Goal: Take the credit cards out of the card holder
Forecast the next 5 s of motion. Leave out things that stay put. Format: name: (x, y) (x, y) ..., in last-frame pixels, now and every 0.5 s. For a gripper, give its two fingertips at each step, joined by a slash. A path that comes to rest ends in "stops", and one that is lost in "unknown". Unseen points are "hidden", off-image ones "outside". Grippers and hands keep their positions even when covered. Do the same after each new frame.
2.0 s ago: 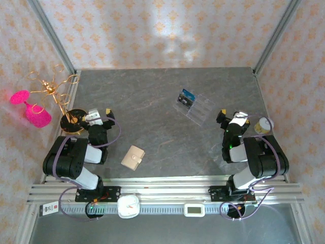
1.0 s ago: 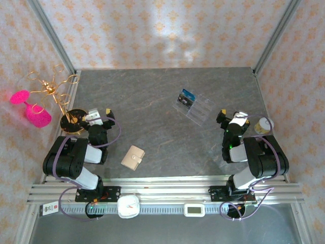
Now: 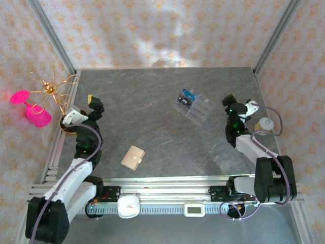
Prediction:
beige card holder wallet: (133, 158) (133, 158) (133, 158) (133, 158) (133, 158) (133, 158) (133, 158) (133, 158) (137, 158) (143, 159) (147, 156)
clear acrylic card stand: (194, 107) (194, 107) (194, 107) (193, 106) (185, 110) (178, 114) (170, 120) (167, 123) stops
robot's left gripper: (75, 108)/(89, 96) (89, 105)/(96, 97) (105, 105)/(114, 98) (108, 106)/(117, 100) (112, 109)/(121, 103) (116, 112)/(125, 107) (118, 117)/(127, 111) (125, 142)/(134, 137) (125, 154)/(133, 148) (135, 157)/(140, 153) (135, 157)/(141, 151)
robot's right gripper: (233, 97)/(243, 110) (206, 113)/(213, 118) (203, 118)/(209, 123) (204, 116)/(207, 119) (205, 117)/(205, 117) (193, 123)/(193, 123) (184, 130)/(191, 131) (165, 142)/(174, 141) (150, 155)/(158, 154) (145, 155)/(153, 156) (148, 155)/(148, 155)

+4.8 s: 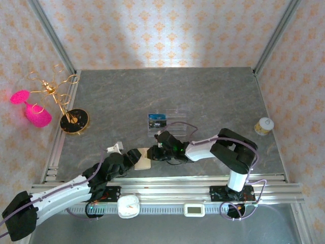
beige card holder wallet: (143, 159) (153, 152) (157, 145) (158, 136) (156, 131) (155, 131) (154, 131) (154, 131) (153, 132) (160, 143) (168, 154)
robot's left gripper: (135, 157)/(141, 152) (138, 150)/(145, 147) (153, 142)/(157, 143) (157, 142)/(157, 142) (156, 135)/(156, 135) (155, 135)/(155, 135) (153, 135)/(154, 136) (152, 138)/(152, 138) (152, 137)/(152, 137) (160, 152)/(160, 152) (152, 158)/(160, 156)
robot's right gripper: (147, 156)/(149, 156) (159, 148)/(159, 148) (165, 141)/(165, 141) (164, 131)/(164, 131) (161, 124)/(169, 123) (158, 129)/(166, 128) (174, 125)/(174, 125) (165, 127)/(173, 125) (163, 128)/(168, 127) (174, 145)/(174, 145) (177, 152)/(177, 152)

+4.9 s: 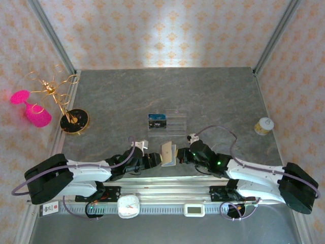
beige card holder wallet: (168, 154) (165, 154) (163, 154) (160, 154) (159, 154) (159, 154) (159, 154) (158, 156) (160, 159) stops
robot's left gripper: (155, 159)/(161, 157) (143, 147)/(153, 145) (146, 149)/(151, 148) (151, 151)/(155, 150) (142, 144)/(153, 142) (126, 139)/(138, 136) (125, 140)/(138, 137) (132, 146)/(140, 144) (148, 152)/(148, 152) (153, 156)/(153, 156) (154, 156)/(154, 156)
robot's right gripper: (178, 152)/(178, 152) (163, 146)/(163, 146) (181, 154)/(181, 154) (180, 150)/(188, 151) (159, 145)/(171, 144) (145, 147)/(161, 145) (149, 151)/(162, 149) (157, 151)/(160, 150) (159, 152)/(162, 152) (160, 152)/(163, 152) (172, 154)/(179, 153)

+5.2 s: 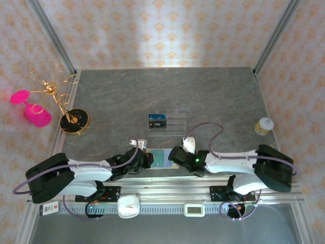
teal credit card: (158, 158) (157, 158) (158, 158) (158, 158) (161, 158) (162, 159) stops
robot's left gripper: (153, 156)/(153, 156) (152, 153)/(152, 153) (151, 156)/(151, 156) (151, 157)/(151, 157) (151, 156)/(151, 156) (156, 154)/(156, 154) (158, 156)/(158, 156) (156, 155)/(156, 155) (164, 156)/(164, 156) (160, 157)/(160, 157) (158, 157)/(158, 157)
robot's right gripper: (179, 154)/(187, 154) (162, 149)/(166, 149) (160, 158)/(163, 158) (161, 159)/(163, 159) (168, 160)/(168, 160) (168, 160)/(168, 160) (167, 160)/(167, 160) (173, 161)/(173, 161) (170, 160)/(170, 160) (172, 160)/(174, 161) (167, 157)/(169, 158)

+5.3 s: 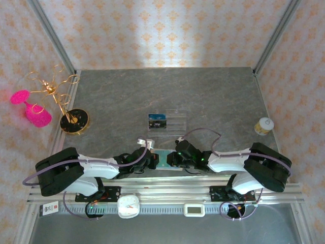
teal credit card: (165, 159) (164, 159) (163, 159) (163, 159) (163, 159) (164, 159) (166, 159) (169, 159) (171, 159) (176, 151) (175, 126)
robot's left gripper: (159, 157)/(159, 157) (159, 156)/(159, 156) (155, 156)/(155, 156) (158, 155)/(158, 155) (158, 155)/(158, 155) (158, 155)/(158, 155) (158, 156)/(158, 156) (164, 157)/(164, 157) (165, 157)/(165, 157) (163, 154)/(163, 154) (155, 120)/(165, 121)
robot's right gripper: (167, 159)/(169, 159) (172, 160)/(172, 160) (173, 161)/(175, 161) (168, 158)/(170, 158) (168, 159)/(170, 160) (168, 160)/(168, 160) (174, 161)/(174, 161) (174, 161)/(174, 161) (170, 160)/(172, 160) (181, 155)/(181, 155) (177, 126)/(177, 126)

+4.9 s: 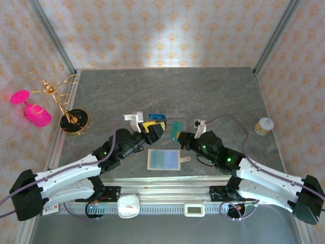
teal credit card: (176, 131) (171, 107) (166, 103) (162, 105) (160, 107) (171, 106) (180, 112) stops
robot's left gripper: (156, 123)/(163, 123) (154, 113)/(160, 114) (155, 111)/(157, 111) (156, 111)/(157, 111) (156, 109)/(156, 109) (170, 106)/(170, 106) (181, 111)/(181, 111) (177, 115)/(177, 115) (177, 116)/(177, 116) (178, 114)/(178, 114) (177, 113)/(177, 113)
robot's right gripper: (178, 134)/(178, 134) (173, 110)/(173, 110) (168, 106)/(168, 106) (162, 109)/(162, 109) (169, 113)/(171, 114) (195, 120)/(196, 121) (202, 121)/(203, 121) (206, 119)/(207, 119) stops

